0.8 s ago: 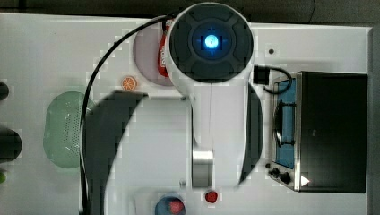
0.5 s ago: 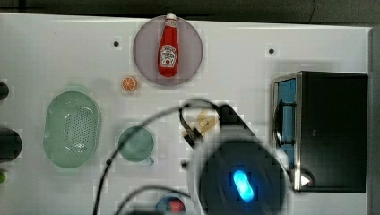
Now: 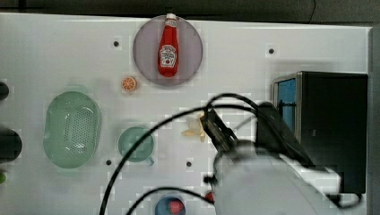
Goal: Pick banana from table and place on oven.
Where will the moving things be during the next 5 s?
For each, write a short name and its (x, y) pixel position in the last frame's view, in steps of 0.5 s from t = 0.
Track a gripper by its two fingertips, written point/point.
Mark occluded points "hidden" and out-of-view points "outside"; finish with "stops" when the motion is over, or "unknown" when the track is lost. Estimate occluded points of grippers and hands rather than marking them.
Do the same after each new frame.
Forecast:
peeled toy banana: (201, 126) (201, 126) hidden hidden hidden hidden hidden (234, 105) (299, 98) hidden hidden
gripper: (242, 162)/(215, 123) (217, 139)/(197, 113) (208, 146)/(191, 126) (206, 136)/(190, 117) (197, 142)/(185, 129) (195, 135)/(189, 128) (197, 133)/(190, 124) (213, 116)/(204, 105) (305, 114)/(296, 102) (347, 135)/(337, 126) (356, 152)/(337, 136)

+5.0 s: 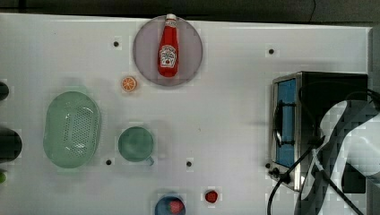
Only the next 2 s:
gripper: (356, 152)/(338, 137) (359, 143)/(331, 122) (346, 147)/(312, 120) (245, 128)/(214, 93) (192, 124)/(165, 91)

